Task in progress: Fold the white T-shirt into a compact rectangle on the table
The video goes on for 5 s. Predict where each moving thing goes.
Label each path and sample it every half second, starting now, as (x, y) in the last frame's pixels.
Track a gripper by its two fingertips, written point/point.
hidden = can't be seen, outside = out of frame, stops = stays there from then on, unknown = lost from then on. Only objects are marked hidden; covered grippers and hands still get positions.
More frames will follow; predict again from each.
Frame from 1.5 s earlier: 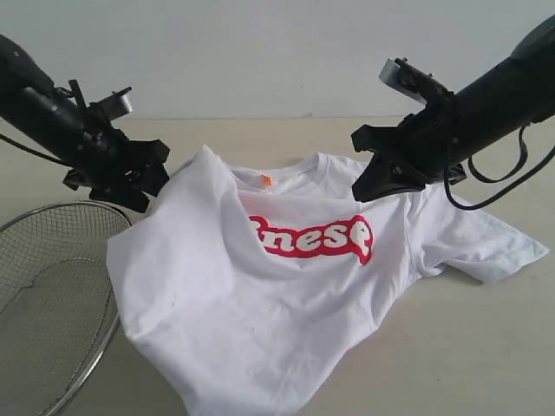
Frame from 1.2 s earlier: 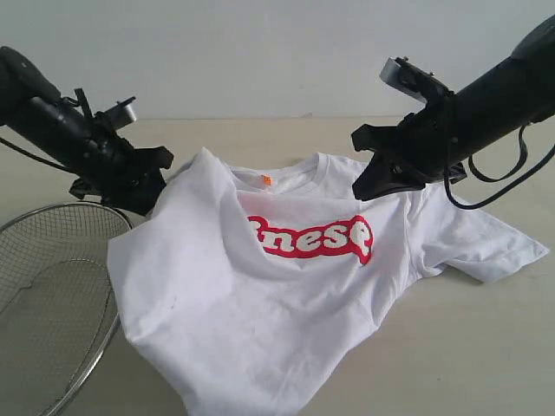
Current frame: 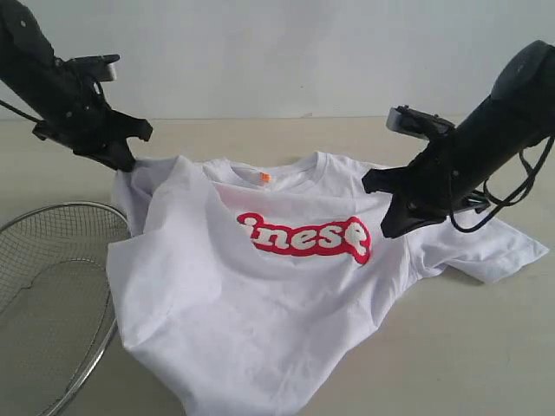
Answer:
robot's left gripper: (128, 167)/(131, 167) (114, 166)/(117, 167) (113, 167)/(116, 167) (112, 172)/(115, 173) (109, 115)/(113, 115) (142, 162)/(145, 162) (140, 195)/(142, 196) (130, 188)/(133, 188) (181, 148)/(183, 148) (195, 177)/(197, 177) (192, 185)/(194, 186)
robot's right gripper: (384, 232)/(384, 232) (445, 233)/(445, 233) (451, 243)/(451, 243) (466, 213)/(466, 213) (435, 158)/(435, 158) (336, 170)/(336, 170) (318, 184)/(318, 184) (318, 188)/(318, 188) (318, 187)/(318, 187) (317, 186)/(317, 186) (317, 197)/(317, 197)

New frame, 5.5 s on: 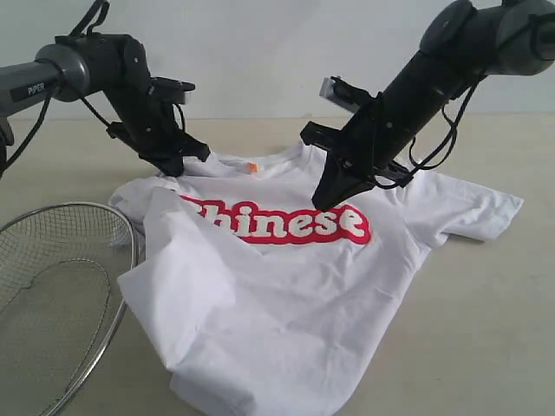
white T-shirt: (279, 260) (273, 257) (273, 257) (273, 257) (273, 257) (273, 257) (285, 255) (298, 253) stops
robot's left gripper: (174, 173)/(177, 174) (181, 143)/(184, 143) (213, 115)/(216, 114) (234, 157)/(237, 157) (234, 173)/(237, 174) (244, 173)/(246, 173) (245, 172)/(248, 173) (245, 157)/(248, 158) (230, 135)/(233, 135) (207, 182)/(210, 182) (205, 301)/(208, 302)
robot's right gripper: (316, 207)/(316, 207) (323, 229)/(323, 229) (318, 226)/(318, 226) (375, 220)/(375, 220) (395, 244)/(395, 244) (409, 233)/(409, 233) (430, 236)/(430, 236) (443, 220)/(443, 220) (417, 178)/(417, 178) (399, 170)/(399, 170) (386, 273)/(386, 273)

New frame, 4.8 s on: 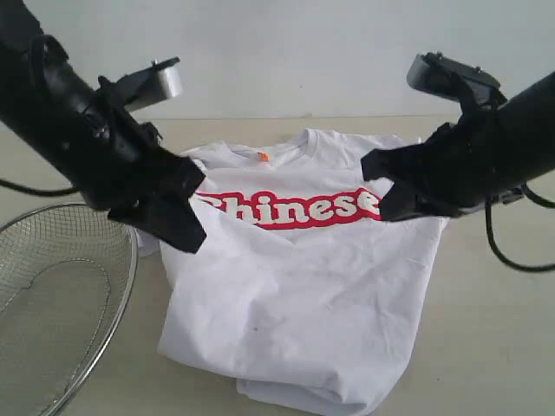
wire mesh basket: (43, 306) (43, 306) (43, 306) (43, 306) (43, 306) (46, 292) (41, 257) (41, 233) (35, 239) stops
robot's left gripper: (201, 250)/(204, 250) (188, 340)/(192, 342) (161, 340)/(165, 342) outside outside outside outside outside outside (53, 132)/(80, 127) (133, 290)/(164, 295)
robot's right gripper: (382, 217)/(382, 217) (394, 302)/(394, 302) (394, 298)/(394, 298) (389, 300)/(389, 300) (374, 312)/(374, 312) (374, 310)/(374, 310) (374, 308)/(374, 308) (373, 303)/(373, 303) (373, 301)/(373, 301) (373, 296)/(373, 296) (395, 341)/(395, 341)

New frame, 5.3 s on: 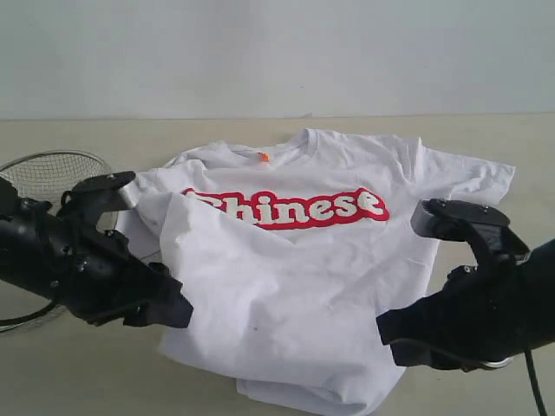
robot's left gripper: (153, 311)/(191, 318) (164, 316)/(200, 321) (181, 324)/(204, 326) (207, 329)/(210, 330) (215, 281)/(218, 281) (221, 269)/(224, 269) (222, 270)/(225, 269) (202, 246)/(205, 246) (191, 255)/(194, 256) (184, 254)/(187, 254) (190, 271)/(193, 271)
robot's right gripper: (392, 355)/(412, 354) (374, 362)/(431, 372) (372, 353)/(418, 362) (399, 353)/(399, 353) (427, 335)/(427, 335) (398, 335)/(433, 349) (402, 346)/(404, 346) (398, 323)/(399, 323) (425, 299)/(425, 299) (413, 275)/(457, 274) (452, 265)/(485, 268)

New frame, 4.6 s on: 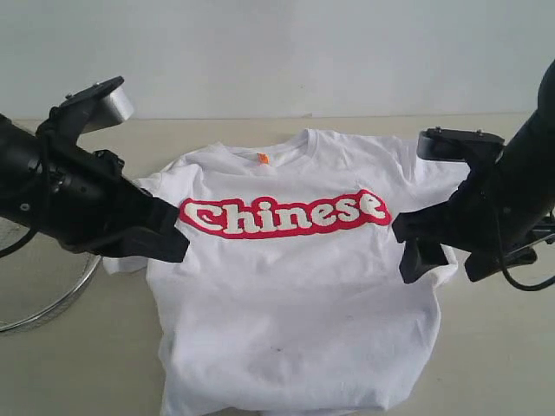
robot's left gripper: (184, 254)/(187, 254) (190, 271)/(193, 271) (253, 339)/(256, 341) (246, 368)/(249, 370) (295, 298)/(299, 300) (383, 385)/(387, 387) (373, 384)/(377, 387) (344, 372)/(348, 375) (332, 370)/(336, 373) stops
robot's right gripper: (404, 277)/(462, 276) (464, 258)/(498, 263) (455, 302)/(488, 306) (374, 299)/(405, 305) (330, 271)/(355, 279) (303, 254)/(312, 259) (398, 234)/(407, 239) (411, 265)/(440, 284) (401, 263)/(429, 282) (408, 268)/(413, 271) (424, 265)/(424, 265)

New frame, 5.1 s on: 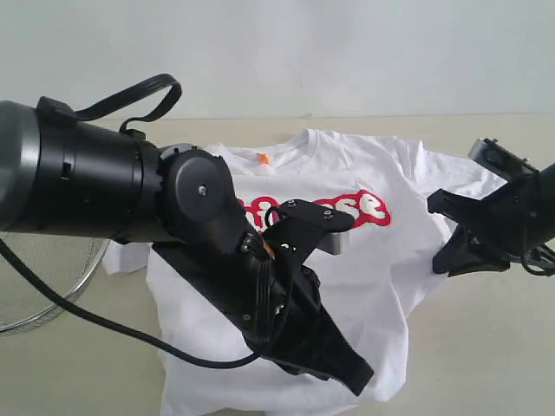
white T-shirt: (293, 261) (304, 264) (307, 266) (308, 266) (308, 266) (307, 265) (306, 263) (301, 247) (297, 242) (292, 233) (291, 231)
robot's left gripper: (330, 370)/(334, 373) (307, 357)/(310, 360) (292, 371)/(296, 374) (323, 411)/outside (300, 381)/outside (298, 367)/outside (319, 383)/(321, 387) (288, 284)/(291, 287) (276, 276)/(279, 279) (243, 249)/(245, 252) (242, 248)/(245, 251)
robot's right gripper: (434, 271)/(434, 271) (472, 263)/(472, 263) (482, 266)/(485, 267) (447, 317)/(485, 332) (427, 314)/(462, 333) (421, 305)/(454, 325) (419, 301)/(452, 321) (404, 273)/(434, 293) (374, 317)/(408, 327) (338, 320)/(370, 329) (323, 264)/(353, 269)

